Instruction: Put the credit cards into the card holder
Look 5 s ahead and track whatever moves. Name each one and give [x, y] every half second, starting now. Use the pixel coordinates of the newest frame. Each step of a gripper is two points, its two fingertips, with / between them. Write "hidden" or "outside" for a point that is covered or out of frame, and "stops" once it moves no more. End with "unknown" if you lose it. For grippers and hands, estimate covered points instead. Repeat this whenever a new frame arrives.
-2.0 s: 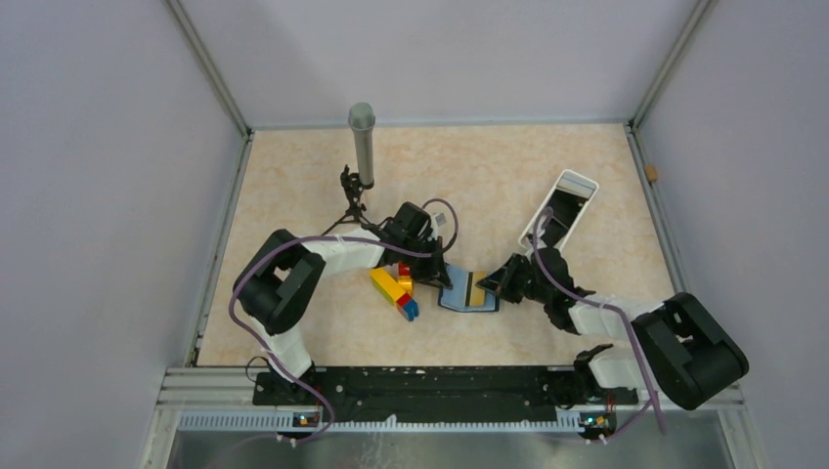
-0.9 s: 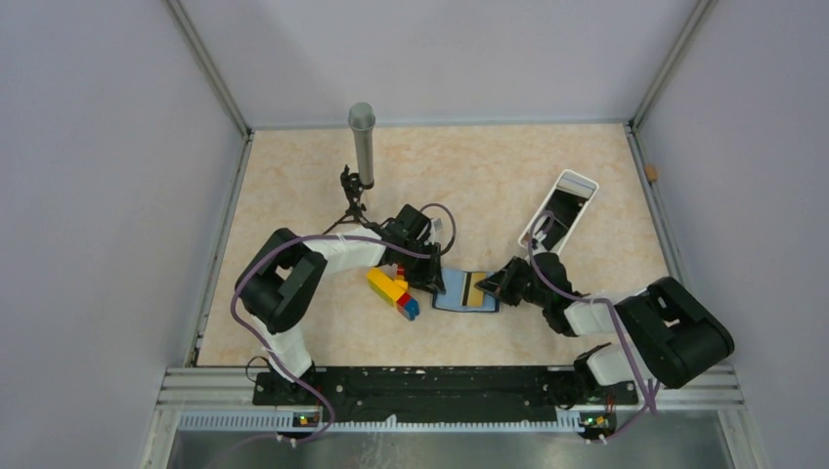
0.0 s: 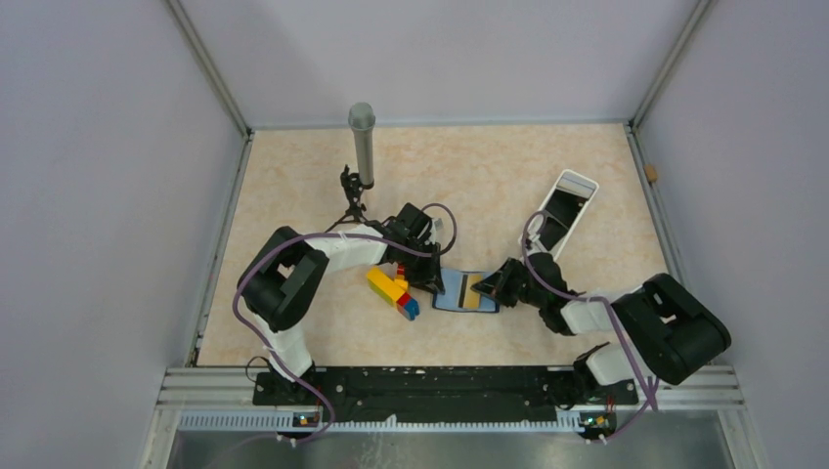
gold credit card: [470, 290] [465, 291] [462, 291] [460, 291] [460, 291] [461, 290] [459, 288] [451, 283] [443, 279] stops
robot's right gripper: [473, 287]/[473, 287] [464, 286]/[467, 288] [468, 283]/[481, 288] [462, 287]/[470, 290] [459, 286]/[464, 288] [456, 285]/[462, 287] [460, 271]/[478, 276] [516, 224]/[543, 229] [528, 242]/[547, 243] [530, 239]/[546, 238] [527, 239]/[541, 238]

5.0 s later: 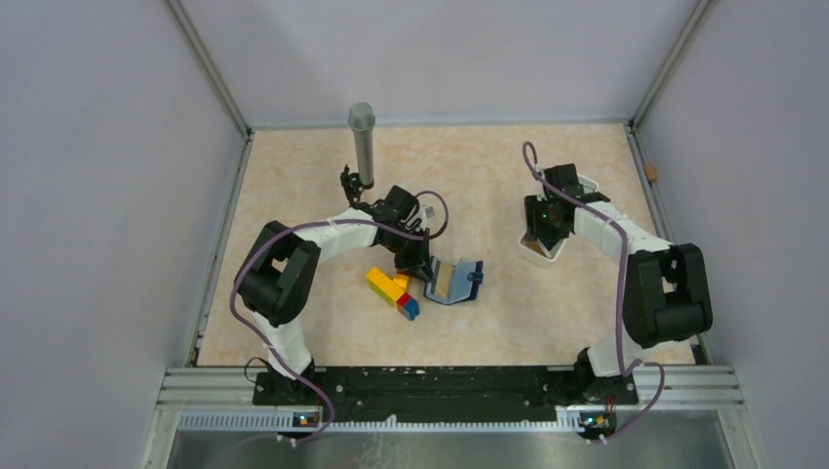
gold credit card: [532, 242] [532, 242] [532, 242] [534, 237] [540, 227] [545, 217] [506, 229] [456, 267] [460, 285] stops
robot's right gripper: [527, 238]/[542, 237] [522, 245]/[533, 243] [523, 243]/[532, 242] [527, 241]/[531, 241] [532, 238]/[532, 238] [552, 216]/[552, 216] [498, 224]/[498, 224] [456, 264]/[456, 264] [460, 279]/[460, 279] stops

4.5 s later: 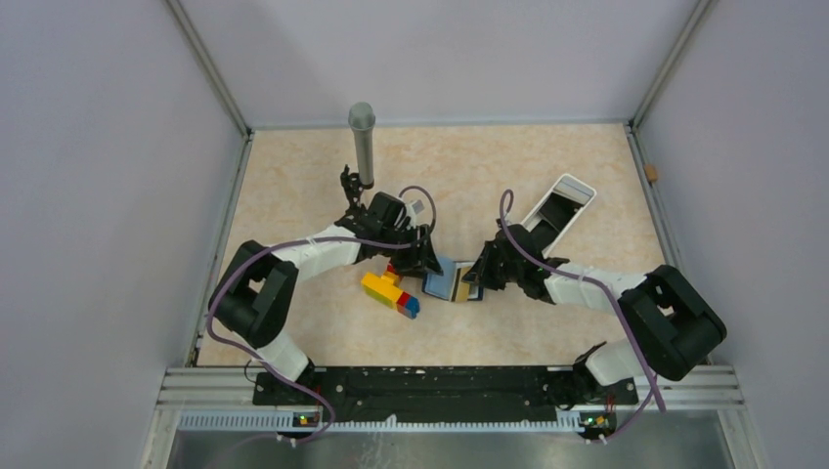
gold credit card: [462, 284] [463, 281] [464, 279] [459, 279] [454, 278] [451, 277] [446, 276] stops
robot's right gripper: [463, 278]/[463, 278] [462, 277]/[462, 277] [463, 274]/[463, 274] [460, 273]/[460, 273] [455, 273]/[455, 273] [454, 273]/[454, 273] [447, 272]/[447, 272] [452, 269]/[460, 273] [453, 274]/[457, 275] [449, 272]/[452, 273] [449, 272]/[450, 273]

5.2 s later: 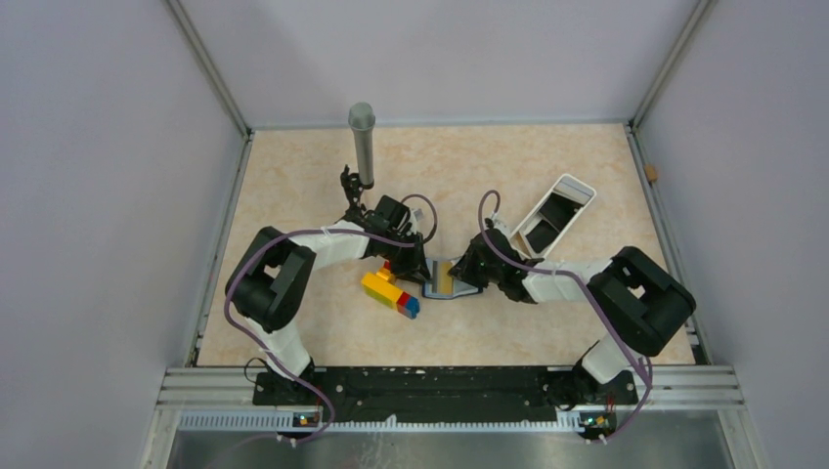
robot's right gripper: [448, 273]/[449, 273] [446, 273]/[448, 274] [440, 274]/[445, 276] [431, 270]/[441, 272] [444, 277]/[453, 279] [451, 277]/[460, 279] [450, 273]/[460, 275] [434, 276]/[439, 277] [448, 289]/[451, 290] stops

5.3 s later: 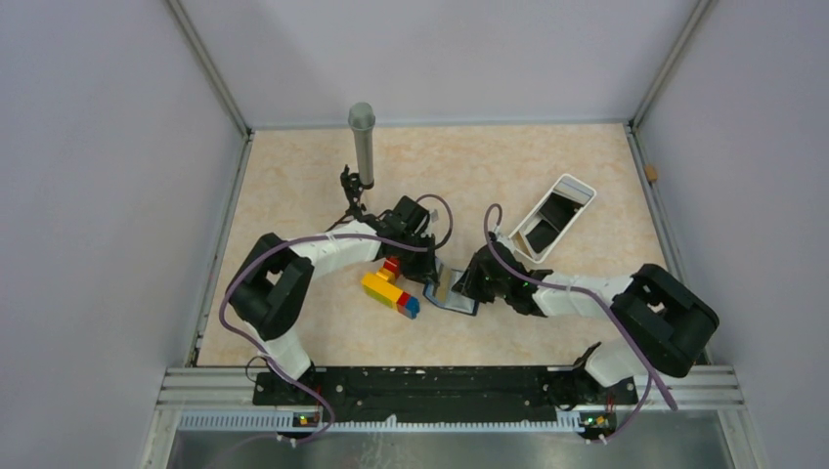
robot's right gripper: [454, 287]/[458, 289] [479, 285]/[485, 287] [471, 288]/[481, 292] [472, 286]/[474, 286] [472, 285]/[473, 285] [472, 285]/[473, 285] [477, 285]/[478, 286] [498, 242]/[519, 246] [541, 217]/[565, 218] [552, 202]/[568, 198] [531, 229]/[550, 228]

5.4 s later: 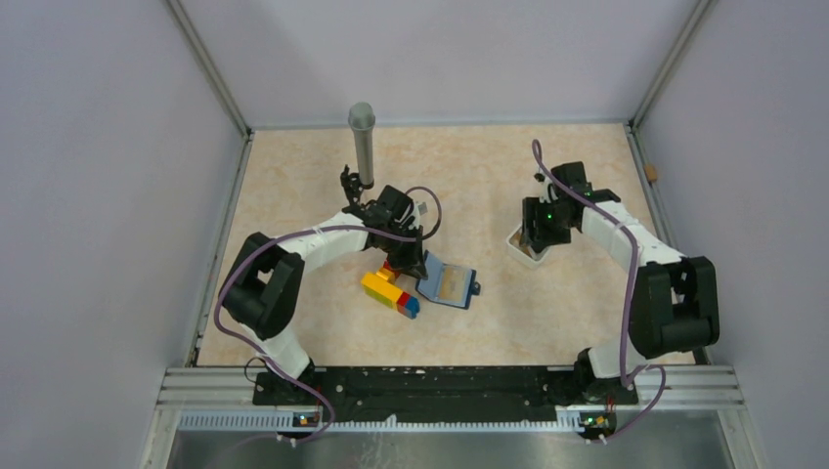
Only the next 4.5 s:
robot's right gripper: [522, 244]/[541, 243] [520, 248]/[536, 247] [516, 247]/[527, 246] stops

